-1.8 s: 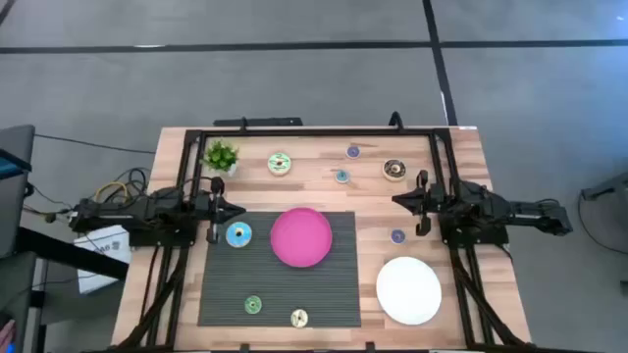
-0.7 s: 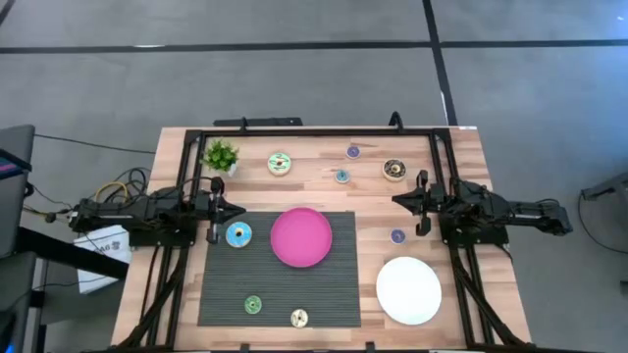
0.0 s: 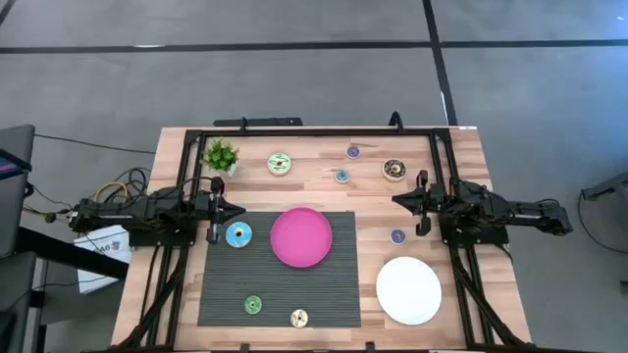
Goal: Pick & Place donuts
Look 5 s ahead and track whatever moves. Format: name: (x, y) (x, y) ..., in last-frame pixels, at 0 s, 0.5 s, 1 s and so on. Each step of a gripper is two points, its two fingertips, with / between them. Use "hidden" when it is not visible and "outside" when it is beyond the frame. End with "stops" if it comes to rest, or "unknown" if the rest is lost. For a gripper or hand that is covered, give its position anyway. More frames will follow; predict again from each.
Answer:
robot's left gripper: (244, 211)/(244, 211) (244, 211)/(244, 211) (244, 210)/(244, 210) (244, 204)/(244, 204) (244, 197)/(244, 197) (237, 180)/(237, 180) (239, 181)/(239, 181) (238, 198)/(238, 198) (246, 218)/(246, 218) (239, 222)/(239, 222) (240, 219)/(240, 219)

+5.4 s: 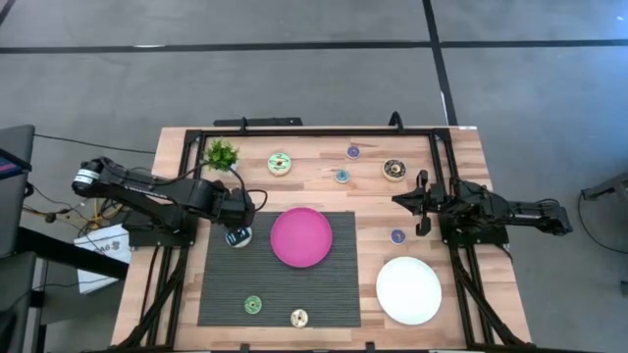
large blue sprinkled donut: (238, 234) (238, 234) (238, 234) (238, 234) (238, 234) (238, 234) (238, 234) (238, 235) (238, 235) (241, 234) (254, 226)
robot's left gripper: (235, 214)/(240, 223) (232, 206)/(243, 222) (226, 215)/(236, 230) (230, 219)/(240, 233) (231, 217)/(241, 231) (231, 218)/(240, 232) (234, 223)/(242, 238) (235, 226)/(241, 237) (235, 228)/(240, 236) (239, 226)/(243, 234) (255, 217)/(259, 226)

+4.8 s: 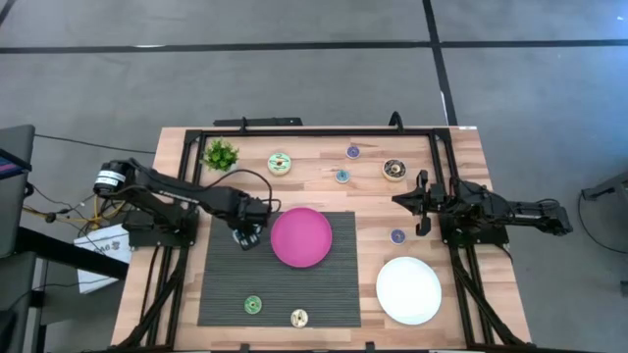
large blue sprinkled donut: (245, 232) (269, 217) (289, 213) (296, 222) (296, 222) (295, 225) (291, 227) stops
robot's left gripper: (245, 223)/(249, 231) (271, 202)/(275, 211) (296, 201)/(300, 211) (296, 210)/(298, 219) (295, 212)/(299, 221) (292, 211)/(297, 225) (288, 212)/(292, 227) (287, 211)/(292, 227) (288, 204)/(292, 220) (294, 191)/(295, 195) (282, 186)/(282, 186)

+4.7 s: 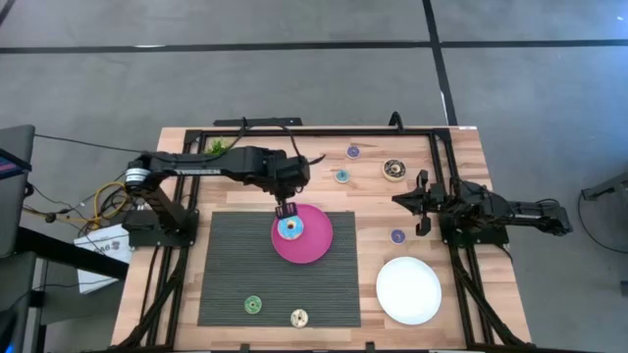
robot's left gripper: (292, 189)/(292, 189) (274, 185)/(274, 185) (264, 194)/(264, 194) (258, 207)/(258, 207) (242, 203)/(242, 203) stops
robot's right gripper: (392, 199)/(392, 199) (392, 199)/(392, 199) (392, 199)/(392, 199) (394, 189)/(394, 189) (370, 155)/(370, 155) (344, 144)/(344, 144) (331, 165)/(342, 158) (336, 180)/(353, 171) (335, 184)/(350, 176) stops

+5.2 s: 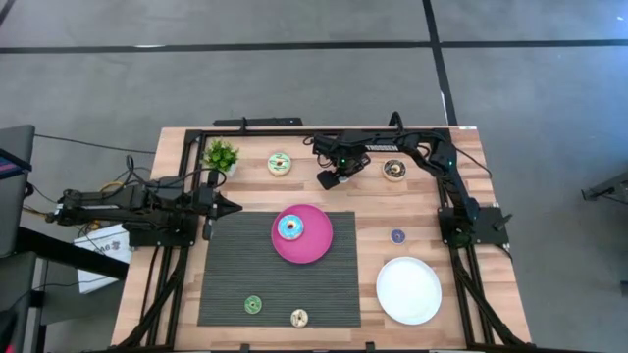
small blue donut: (342, 176) (342, 176) (342, 176) (342, 176) (342, 177) (341, 178) (342, 177) (346, 176) (359, 184) hidden hidden
robot's right gripper: (336, 184)/(349, 176) (336, 184)/(349, 177) (336, 184)/(348, 177) (335, 182)/(347, 175) (335, 182)/(346, 175) (336, 182)/(345, 176) (336, 183)/(345, 178) (336, 178)/(346, 172) (364, 194)/(375, 187) (397, 242)/(409, 240) (401, 275)/(414, 275)

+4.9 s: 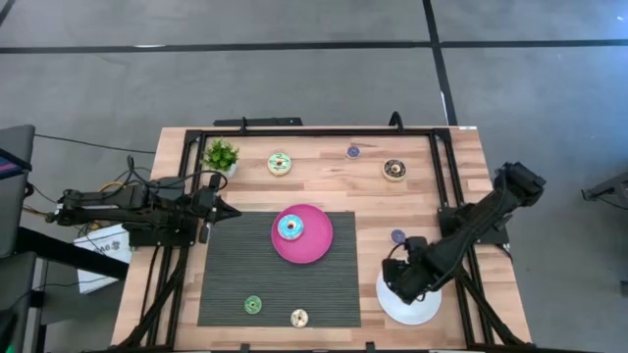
robot's left gripper: (241, 214)/(241, 214) (241, 214)/(241, 214) (241, 214)/(241, 214) (241, 213)/(241, 213) (248, 220)/(248, 220) (266, 224)/(266, 224) (277, 257)/(277, 257) (271, 282)/(271, 282) (271, 283)/(271, 283) (275, 278)/(275, 278) (289, 245)/(289, 245)
robot's right gripper: (403, 274)/(416, 274) (400, 276)/(411, 276) (398, 276)/(413, 276) (397, 268)/(414, 268) (389, 224)/(398, 219) (394, 219)/(395, 217) (400, 217)/(400, 217) stops

